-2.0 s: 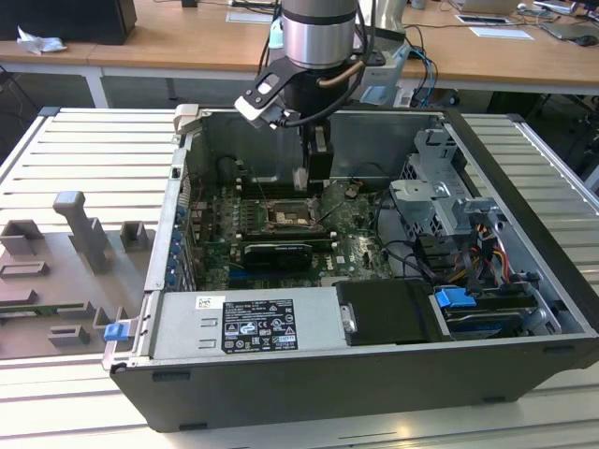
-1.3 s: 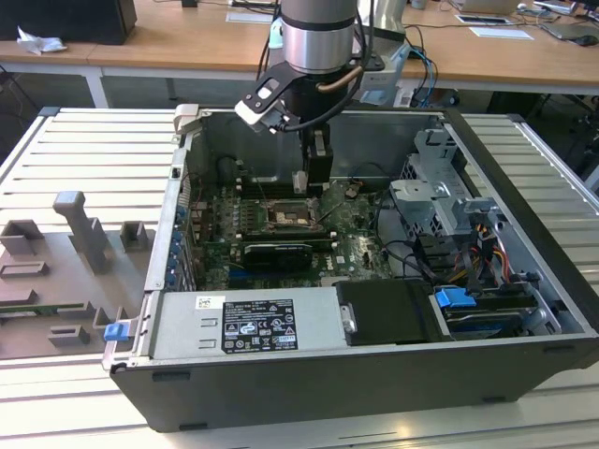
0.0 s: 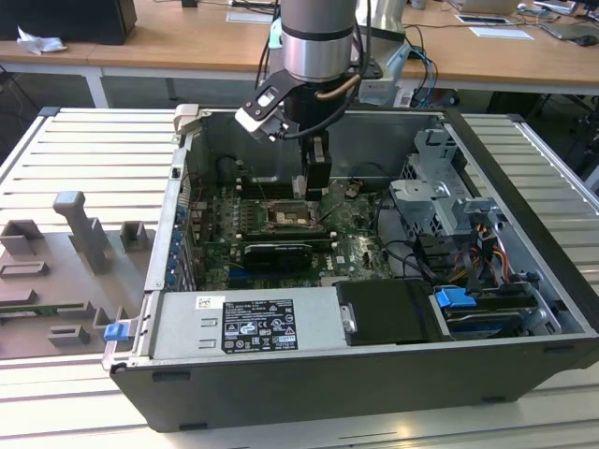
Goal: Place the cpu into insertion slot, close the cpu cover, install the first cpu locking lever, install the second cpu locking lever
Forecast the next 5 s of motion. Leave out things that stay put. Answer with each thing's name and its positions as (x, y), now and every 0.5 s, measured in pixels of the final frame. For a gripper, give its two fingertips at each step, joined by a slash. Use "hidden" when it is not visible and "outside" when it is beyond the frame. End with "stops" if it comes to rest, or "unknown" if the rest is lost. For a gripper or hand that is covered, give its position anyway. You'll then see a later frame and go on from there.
silver CPU chip: (310, 187) (309, 188) (309, 189) (309, 191) (309, 192) (308, 193) (308, 194) (307, 196) (306, 199) (305, 204) (304, 207)
gripper: (313, 201)/(310, 180) (313, 202)/(310, 181) (313, 203)/(310, 183) (313, 204)/(310, 184) (313, 206)/(309, 185) (312, 207)/(309, 186) (312, 209)/(309, 188) (311, 210)/(308, 190) (310, 213)/(307, 193) (307, 219)/(304, 199) (307, 221)/(304, 201)

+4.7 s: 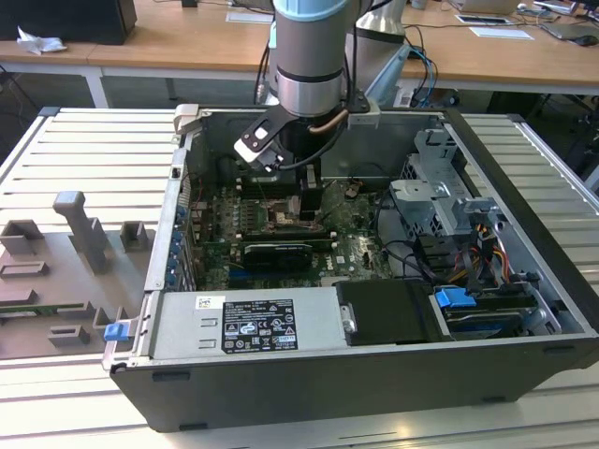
silver CPU chip: (304, 206) (304, 207) (302, 209) (299, 211) (298, 212) (296, 213) (294, 213) stops
gripper: (307, 219)/(304, 199) (307, 222)/(304, 202) (306, 224)/(303, 204) (303, 225)/(300, 205) (298, 223)/(295, 204) (295, 222)/(293, 203) (295, 225)/(292, 206) stops

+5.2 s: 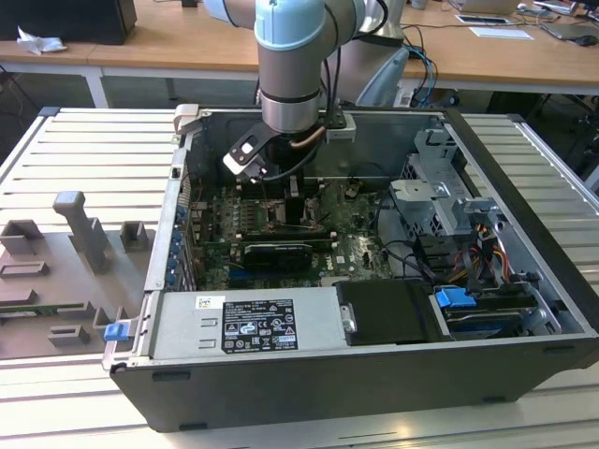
gripper: (294, 227)/(291, 205) (294, 224)/(291, 202) (293, 218)/(292, 205) (293, 212)/(292, 210) (293, 209)/(293, 209) (293, 208)/(293, 208) (293, 206)/(293, 206) (297, 206)/(297, 206) (298, 204)/(298, 203) (302, 204)/(302, 203) (303, 201)/(303, 201)

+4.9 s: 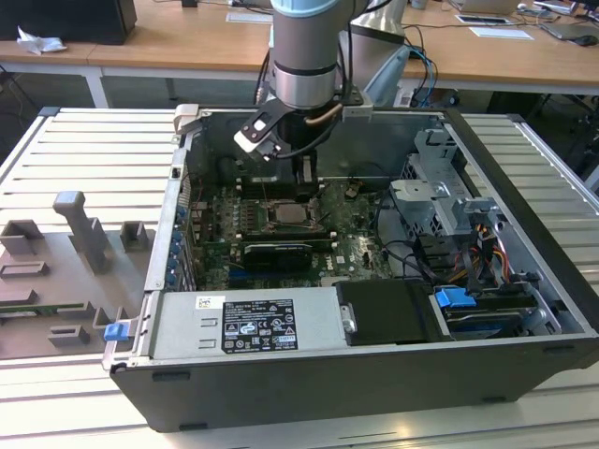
gripper: (303, 203)/(303, 203) (304, 190)/(304, 190) (311, 184)/(311, 184) (320, 184)/(320, 184) (327, 184)/(327, 184) (331, 183)/(331, 183) (346, 183)/(345, 182) (350, 185)/(350, 185) (351, 190)/(351, 190) (347, 192)/(347, 192) (341, 192)/(341, 192)

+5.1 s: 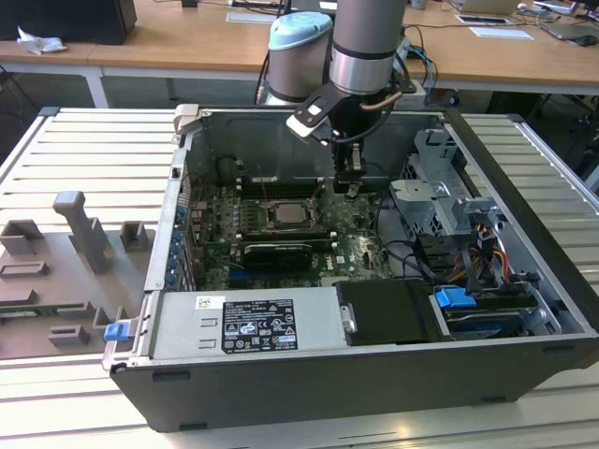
metal CPU socket cover: (321, 198) (319, 198) (316, 197) (308, 199) (297, 209) (292, 213) stops
gripper: (341, 192)/(341, 192) (339, 192)/(339, 192) (332, 193)/(332, 193) (321, 197)/(321, 196) (316, 203)/(316, 202) (306, 205)/(306, 205) (298, 210)/(298, 209) (290, 212)/(290, 211) stops

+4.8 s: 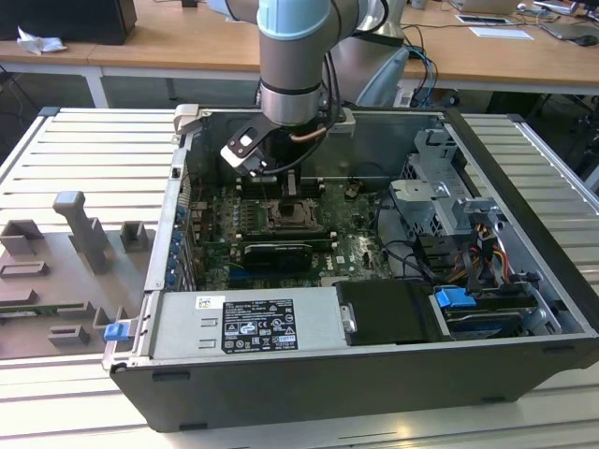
gripper: (287, 213)/(287, 212) (292, 213)/(292, 212) (293, 213)/(293, 212) (293, 211)/(293, 211) (293, 210)/(293, 209) (294, 203)/(294, 203) (295, 190)/(295, 189) (295, 183)/(295, 182) stops

